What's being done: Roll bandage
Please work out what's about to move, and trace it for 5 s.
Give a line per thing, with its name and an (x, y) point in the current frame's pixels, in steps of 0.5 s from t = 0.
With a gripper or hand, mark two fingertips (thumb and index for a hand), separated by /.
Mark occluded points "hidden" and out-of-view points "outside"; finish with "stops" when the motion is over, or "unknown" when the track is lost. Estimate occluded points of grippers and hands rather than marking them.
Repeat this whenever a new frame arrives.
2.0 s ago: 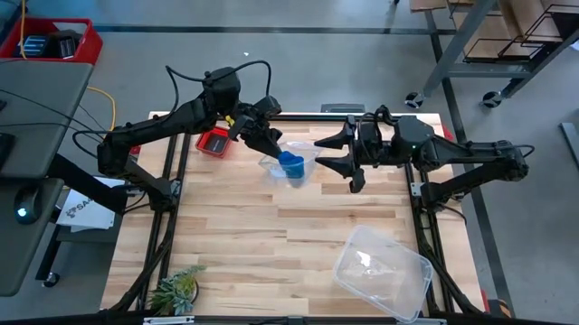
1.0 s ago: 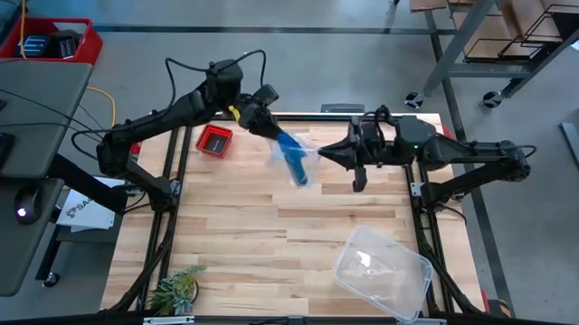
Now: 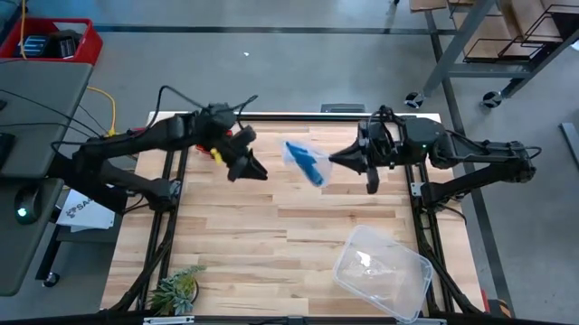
clear bag with blue bandage: (306, 163) (301, 170) (297, 177) (292, 184) (292, 183) (291, 185) (289, 182) (289, 177) (291, 175) (290, 172) (285, 165)
robot's left gripper: (266, 171)/(266, 177) (273, 165)/(270, 173) (258, 156)/(255, 166) (266, 163)/(262, 175) (271, 164)/(268, 174) (259, 180)/(259, 180) (262, 180)/(262, 180) (262, 168)/(261, 178) (273, 170)/(272, 182) (270, 177)/(270, 177) (257, 171)/(257, 171)
robot's right gripper: (330, 158)/(330, 158) (324, 177)/(324, 177) (322, 172)/(322, 172) (317, 173)/(317, 173) (317, 175)/(317, 175) (315, 173)/(315, 173) (315, 172)/(315, 172) stops

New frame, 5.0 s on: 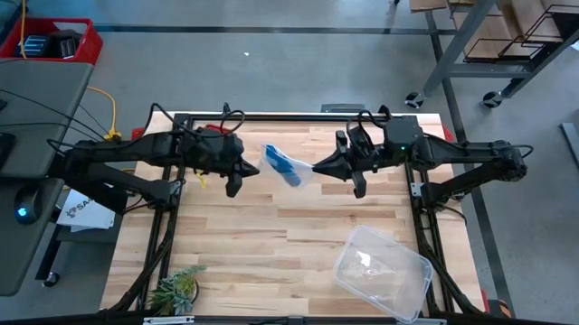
clear bag with blue bandage: (285, 165) (289, 177) (290, 166) (292, 172) (294, 177) (282, 172) (272, 167) (272, 162) (293, 151) (293, 137) (293, 126)
robot's left gripper: (257, 171)/(257, 171) (244, 175)/(245, 178) (257, 163)/(257, 171) (270, 164)/(270, 174) (279, 173)/(277, 183) (276, 167)/(276, 167) (254, 160)/(254, 160) (262, 143)/(262, 143) (284, 133)/(284, 133) (283, 118)/(283, 118) (285, 112)/(285, 112)
robot's right gripper: (315, 169)/(315, 169) (317, 166)/(317, 166) (317, 165)/(317, 165) (317, 166)/(317, 166) (317, 166)/(317, 166) (317, 159)/(316, 158) (315, 160)/(314, 152) (304, 168)/(303, 161) (290, 161)/(293, 151) (289, 139)/(295, 129) (286, 138)/(292, 128)

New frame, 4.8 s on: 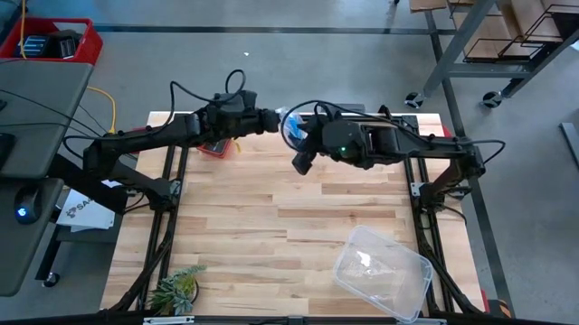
clear bag with blue bandage: (293, 129) (293, 122) (295, 127) (306, 142) (320, 152) (339, 157) (374, 210) (388, 255) (382, 273) (373, 284) (372, 283)
robot's left gripper: (285, 115)/(285, 115) (288, 108)/(288, 108) (290, 112)/(290, 112) (287, 122)/(287, 122) (288, 142)/(288, 143) (283, 163)/(285, 168) (281, 181)/(286, 187) (274, 190)/(279, 194) stops
robot's right gripper: (290, 135)/(297, 125) (285, 137)/(292, 128) (288, 132)/(291, 129) (296, 130)/(297, 130) (313, 134)/(313, 134) (331, 144)/(331, 144) (359, 211)/(359, 211) (381, 278)/(381, 278) (372, 268)/(374, 266) (391, 262)/(396, 252) (425, 280)/(433, 274)

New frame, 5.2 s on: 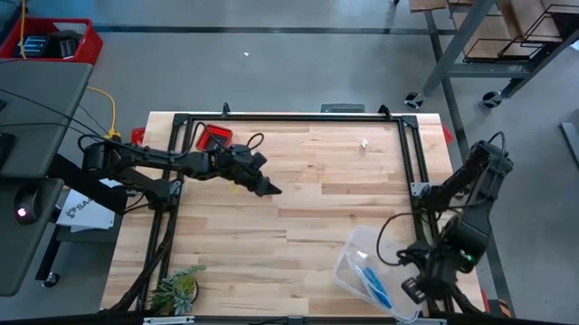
clear bag with blue bandage: (372, 283) (352, 269) (331, 255) (315, 238) (306, 217) (296, 196) (284, 180) (289, 171) (293, 167) (293, 174) (293, 181)
clear plastic container: (383, 274) (361, 259) (340, 244) (321, 226) (306, 205) (291, 184) (279, 170) (282, 162) (285, 159) (288, 164) (290, 170)
robot's left gripper: (276, 189)/(281, 193) (276, 190)/(281, 193) (272, 197)/(276, 201) (262, 203)/(266, 208) (255, 200)/(261, 208) (248, 187)/(255, 195) (234, 177)/(242, 184) (247, 174)/(254, 179) (247, 183)/(253, 187) (231, 155)/(237, 157) (228, 158)/(235, 162)
robot's right gripper: (431, 295)/(434, 293) (431, 306)/(431, 306) (406, 283)/(406, 283) (361, 227)/(361, 227) (347, 200)/(347, 200) (355, 189)/(355, 189) (335, 154)/(335, 154) (326, 146)/(326, 146) (318, 129)/(318, 129) (310, 155)/(310, 155) (308, 177)/(308, 177)

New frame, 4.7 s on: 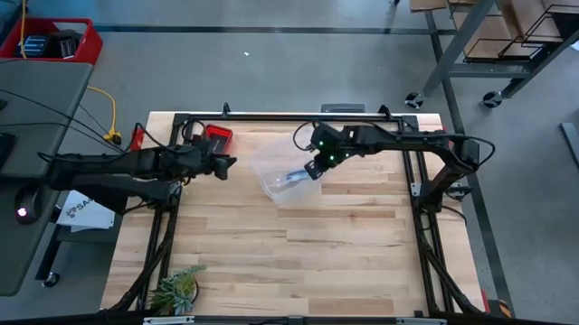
clear bag with blue bandage: (293, 178) (294, 182) (294, 187) stops
robot's left gripper: (230, 156)/(236, 158) (227, 160)/(233, 163) (226, 161)/(233, 165) (239, 164)/(241, 169) (233, 179)/(233, 179) (234, 185)/(234, 185) (235, 190)/(235, 191) stops
robot's right gripper: (314, 165)/(314, 165) (307, 186)/(307, 186) (289, 178)/(289, 178) (344, 158)/(344, 158) (349, 162)/(349, 162) (345, 173)/(345, 173) (339, 186)/(339, 186) (367, 178)/(367, 178) (362, 191)/(362, 191) (358, 195)/(358, 195) (358, 195)/(358, 195)

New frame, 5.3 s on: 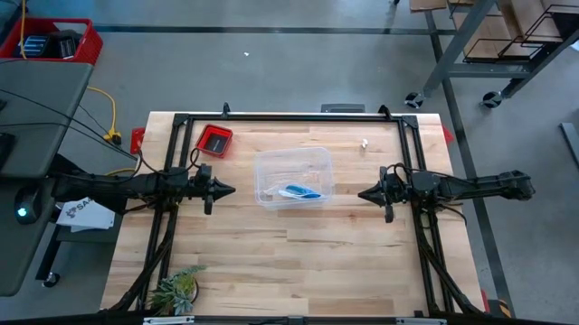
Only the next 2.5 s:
human hand: outside outside (1, 214)/(14, 199) (3, 211)/(17, 194) (6, 207)/(20, 189) (7, 204)/(23, 186)

